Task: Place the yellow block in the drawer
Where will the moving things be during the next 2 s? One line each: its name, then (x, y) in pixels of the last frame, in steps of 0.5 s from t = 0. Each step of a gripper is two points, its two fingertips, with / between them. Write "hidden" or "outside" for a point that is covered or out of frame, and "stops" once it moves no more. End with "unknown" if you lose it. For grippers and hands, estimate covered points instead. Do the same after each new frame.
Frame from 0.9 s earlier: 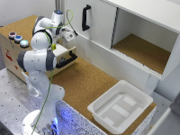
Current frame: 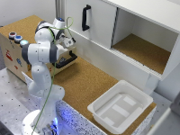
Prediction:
gripper: (53, 48)/(51, 49) (55, 43)/(49, 46) (55, 36)/(49, 41) (55, 34)/(49, 39) (55, 34)/(49, 39)

